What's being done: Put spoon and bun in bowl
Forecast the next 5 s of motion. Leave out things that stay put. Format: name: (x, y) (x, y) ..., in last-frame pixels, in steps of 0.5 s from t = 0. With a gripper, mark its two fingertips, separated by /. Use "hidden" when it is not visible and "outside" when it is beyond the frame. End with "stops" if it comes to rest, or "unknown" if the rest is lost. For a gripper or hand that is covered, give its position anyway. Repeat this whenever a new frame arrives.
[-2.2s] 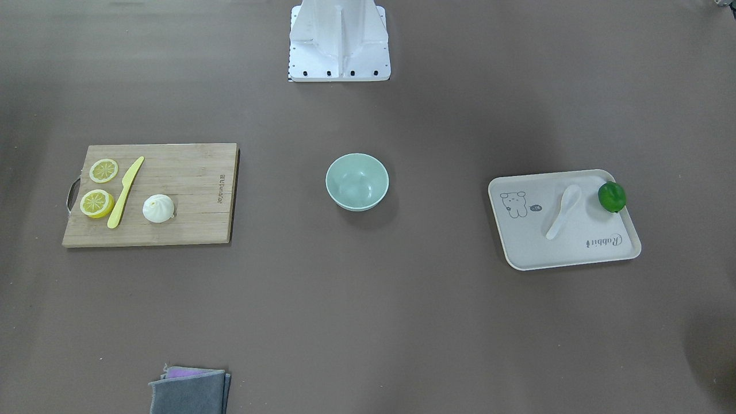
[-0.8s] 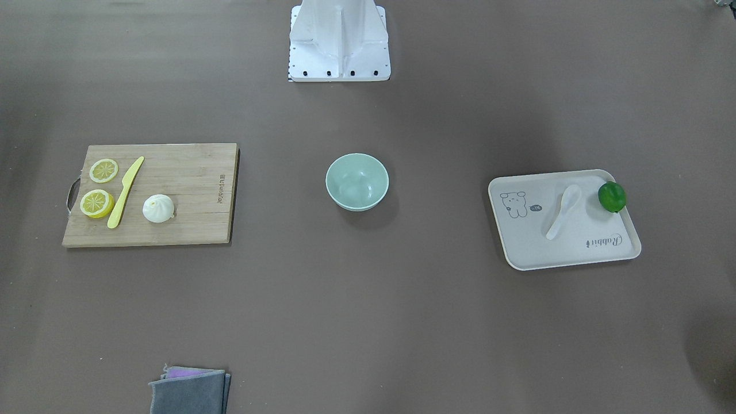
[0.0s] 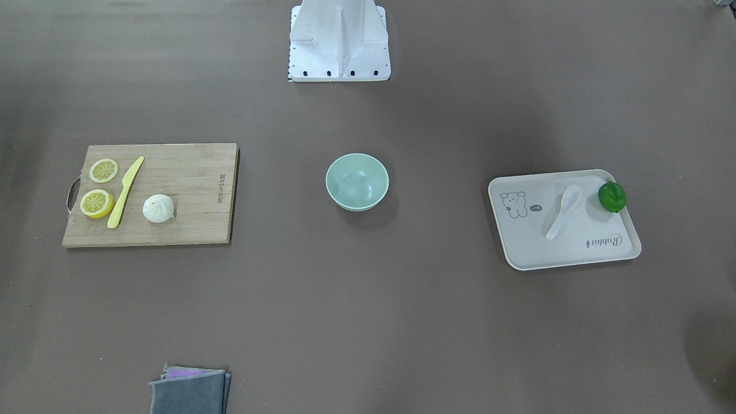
white spoon: (565, 209) (565, 209) (565, 209) (565, 209) (565, 209) (565, 209) (565, 209) (565, 209) (558, 209) (526, 208) (490, 206)
robot's left gripper: outside outside/(705, 200) (664, 225)/(623, 205) (601, 228)/(563, 205) (582, 228)/(547, 208) (574, 225)/(546, 209) (572, 225)/(547, 210) (566, 224)/(551, 216) (559, 221)/(552, 217) (542, 218)/(536, 215) (498, 222)/(491, 222)
robot's right gripper: outside outside outside (34, 202)/outside (43, 202)/outside (54, 201)/(8, 215) (60, 201)/(14, 215) (63, 202)/(18, 217) (67, 204)/(21, 218) (80, 209)/(34, 221) (136, 213)/(92, 217)

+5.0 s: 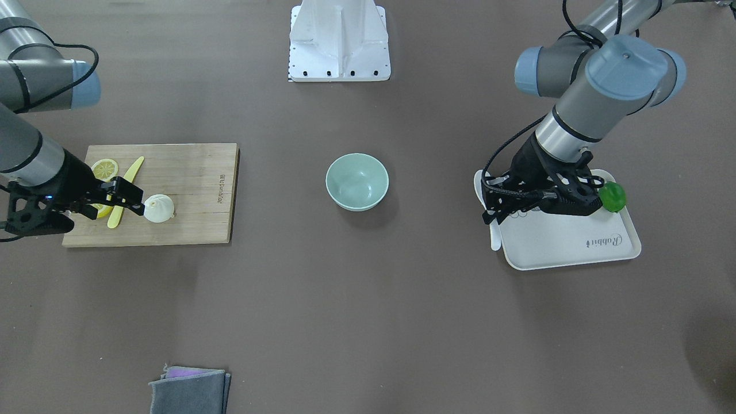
white spoon: (486, 206) (471, 202) (456, 199) (432, 193) (382, 178) (366, 171) (363, 178) (363, 187) (363, 195) stops
white bun: (159, 208) (161, 209) (163, 211) (172, 212) (198, 213) (211, 212) (230, 207) (250, 201) (271, 195) (297, 190) (323, 186)
robot's left gripper: (494, 222)/(487, 222) (475, 221)/(468, 220) (471, 219)/(464, 219) (440, 211)/(433, 211) (384, 193)/(377, 193) (369, 183)/(362, 183) (368, 187)/(361, 187) (382, 197)/(356, 198) (447, 213)/(403, 211) (523, 213)/(475, 208) (537, 213)/(487, 209)
robot's right gripper: (141, 212)/(97, 216) (175, 204)/(135, 207) (171, 204)/(150, 206) (176, 207)/(165, 208) (203, 207)/(197, 207) (216, 206)/(211, 206) (218, 205)/(213, 205) (229, 203)/(223, 203) (279, 188)/(274, 188) (332, 175)/(327, 175) (355, 166)/(349, 166)

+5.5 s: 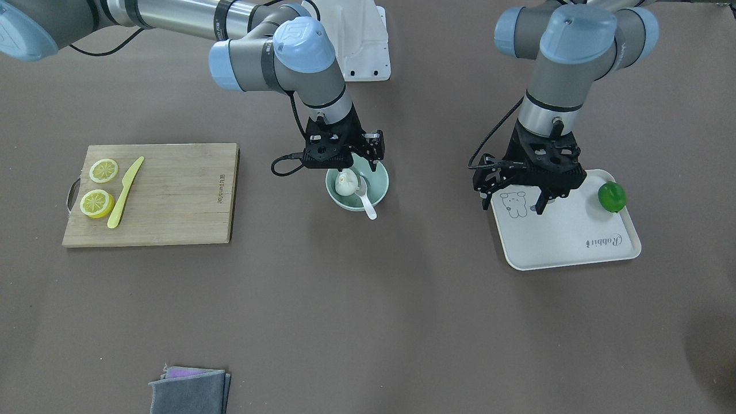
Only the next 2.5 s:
robot's left gripper: (536, 213)/(487, 208) (539, 213)/(489, 209) (612, 212)/(560, 209) outside/(685, 186) outside outside
robot's right gripper: (371, 170)/(342, 170) (334, 165)/(289, 164) (205, 175)/(155, 178) (53, 188)/outside outside outside

